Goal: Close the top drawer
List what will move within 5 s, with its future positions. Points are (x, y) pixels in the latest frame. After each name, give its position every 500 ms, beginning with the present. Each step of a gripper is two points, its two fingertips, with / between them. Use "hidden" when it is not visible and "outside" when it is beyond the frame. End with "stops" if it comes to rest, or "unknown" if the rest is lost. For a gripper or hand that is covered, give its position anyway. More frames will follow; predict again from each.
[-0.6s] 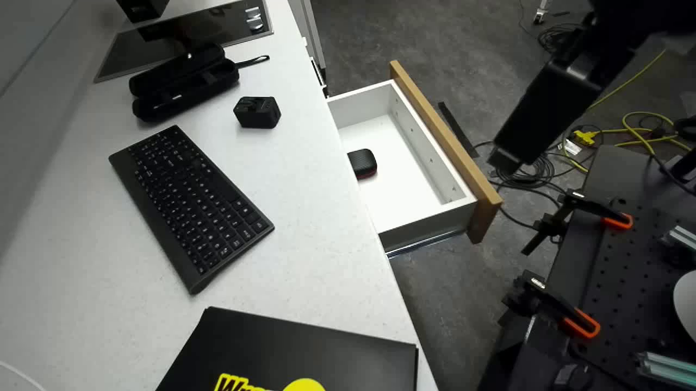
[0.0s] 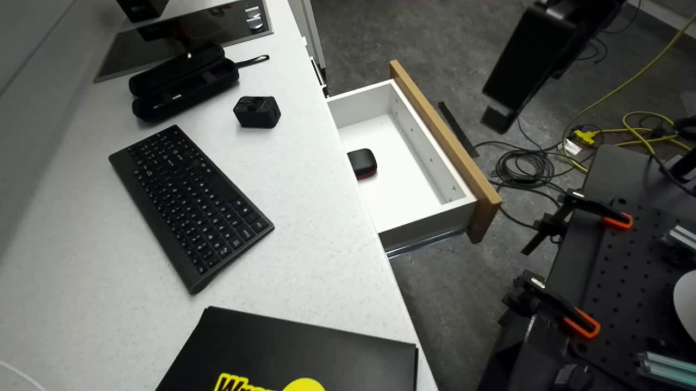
white drawer with wooden front: (405, 162) (405, 162) (405, 162) (405, 162) (405, 162) (405, 162) (403, 162) (392, 165) (382, 167) hidden hidden
small black case with red trim: (361, 164) (361, 164) (361, 164) (361, 164) (361, 164) (361, 164) (360, 164) (350, 167) (341, 169) hidden hidden
robot gripper: (492, 127)/(533, 96) (499, 101)/(545, 73) (506, 75)/(556, 50) (505, 69)/(556, 50) (496, 74)/(545, 62) (471, 99)/(514, 92) (460, 110)/(501, 104) (436, 123)/(477, 118) (410, 135)/(451, 132) (374, 145)/(414, 143) (343, 153)/(382, 153)

